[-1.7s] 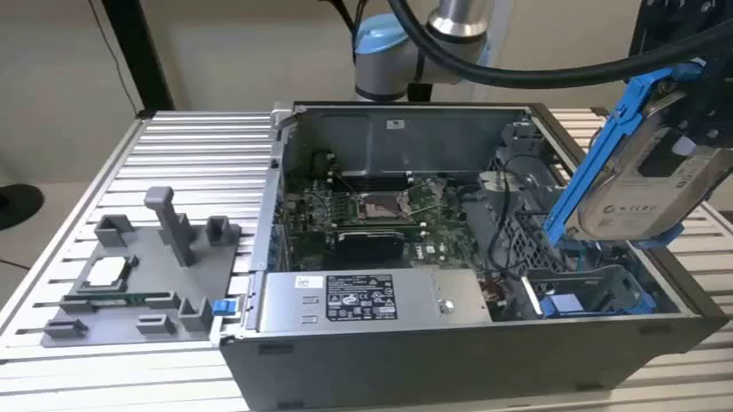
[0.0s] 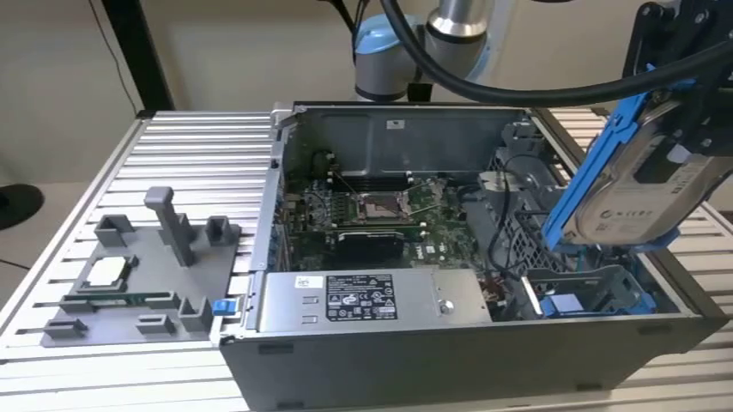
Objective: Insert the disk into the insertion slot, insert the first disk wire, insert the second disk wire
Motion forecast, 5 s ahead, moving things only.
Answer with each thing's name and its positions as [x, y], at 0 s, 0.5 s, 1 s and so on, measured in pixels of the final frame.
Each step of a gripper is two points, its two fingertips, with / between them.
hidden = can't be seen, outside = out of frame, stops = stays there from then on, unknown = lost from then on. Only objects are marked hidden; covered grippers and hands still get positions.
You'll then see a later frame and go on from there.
hard disk in blue caddy: [640, 173] [638, 177] [636, 182] [635, 185] [634, 189] [633, 191] [633, 192] [631, 195] [629, 199] [626, 203] [624, 205]
gripper: [637, 169]/[637, 169] [635, 175]/[635, 175] [634, 181]/[634, 181] [633, 187]/[633, 187] [633, 188]/[633, 188] [633, 188]/[633, 188] [632, 189]/[632, 189] [629, 193]/[629, 193] [627, 197]/[627, 197] [625, 201]/[625, 201] [625, 203]/[625, 203]

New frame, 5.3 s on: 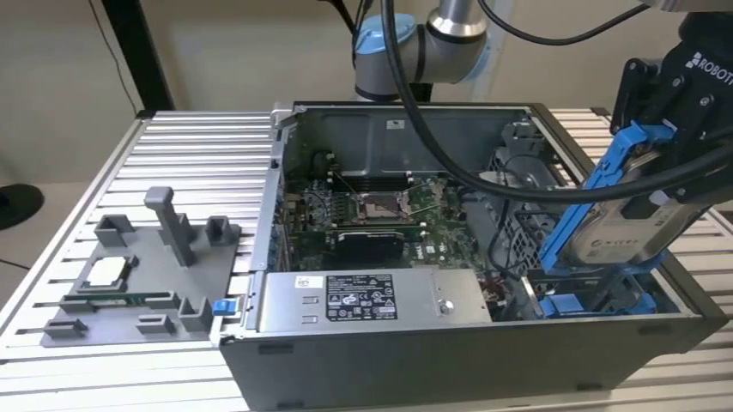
hard disk in blue caddy: [624, 205] [623, 206] [622, 209] [619, 212] [617, 216] [614, 220] [611, 224] [607, 229] stops
gripper: [625, 203]/[625, 203] [624, 204]/[624, 204] [621, 207]/[621, 207] [621, 211]/[621, 211] [620, 214]/[620, 214] [619, 216]/[619, 216] [615, 221]/[615, 221] [611, 226]/[611, 226] stops

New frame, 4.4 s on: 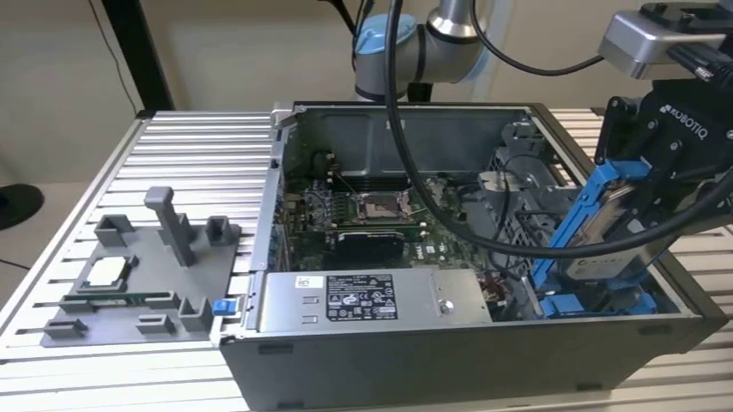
hard disk in blue caddy: [604, 232] [604, 232] [604, 231] [603, 232] [603, 233] [602, 234] [601, 236] [599, 241] [596, 246] [592, 252] [590, 255]
gripper: [608, 227]/[608, 227] [608, 226]/[608, 226] [608, 226]/[608, 226] [607, 226]/[607, 226] [609, 230]/[609, 230] [608, 231]/[608, 231] [605, 231]/[605, 231] [601, 237]/[601, 237] [596, 243]/[596, 243] [592, 249]/[592, 249] [588, 255]/[588, 255]

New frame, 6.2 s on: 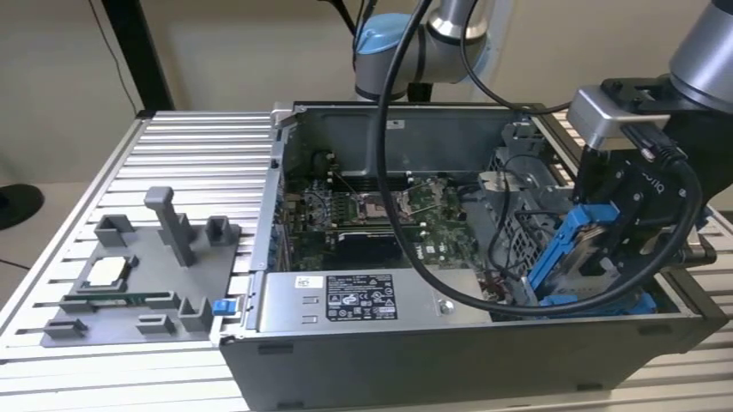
hard disk in blue caddy: [585, 263] [581, 271] [574, 287] [569, 300] stops
gripper: [585, 260]/[585, 260] [570, 219]/[616, 290] [570, 219]/[616, 290] [572, 216]/[619, 287] [579, 204]/[628, 276] [579, 196]/[629, 266] [589, 229]/[589, 229] [583, 222]/[583, 222] [565, 180]/[611, 244] [561, 180]/[604, 245] [557, 180]/[598, 245]

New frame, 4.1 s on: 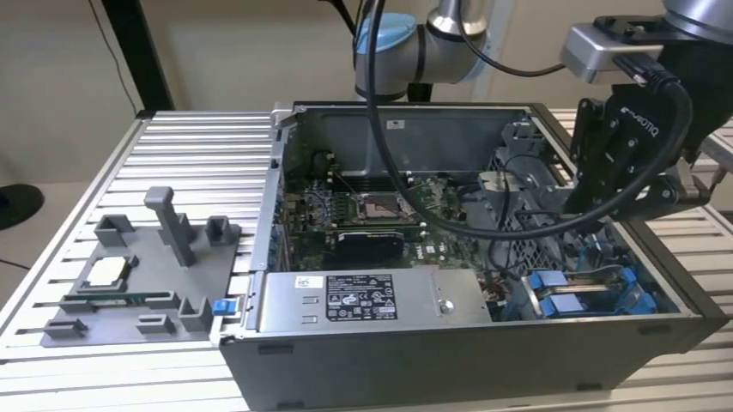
gripper: [565, 179]/[610, 244] [560, 180]/[603, 245] [556, 180]/[597, 245] [557, 181]/[598, 246] [567, 218]/[567, 218] [565, 217]/[565, 217] [566, 217]/[566, 217] [569, 217]/[569, 217] [582, 224]/[582, 224] [596, 234]/[596, 234] [603, 240]/[603, 240]

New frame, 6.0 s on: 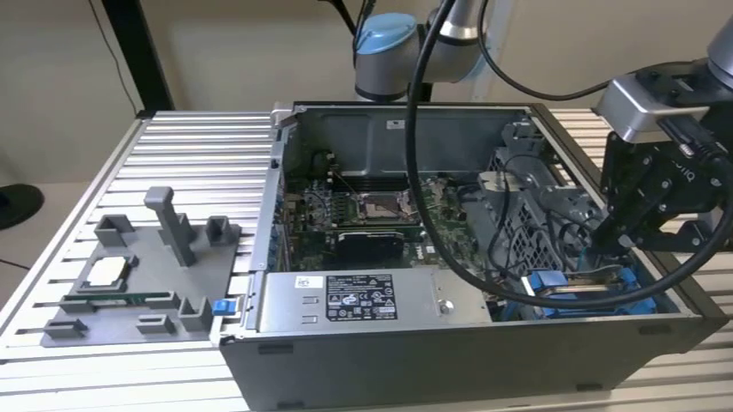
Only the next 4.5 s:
gripper: [605, 242]/[605, 242] [605, 242]/[605, 242] [606, 244]/[606, 244] [614, 250]/[614, 250] [612, 255]/[612, 255] [609, 261]/[609, 261] [607, 263]/[607, 263] stops

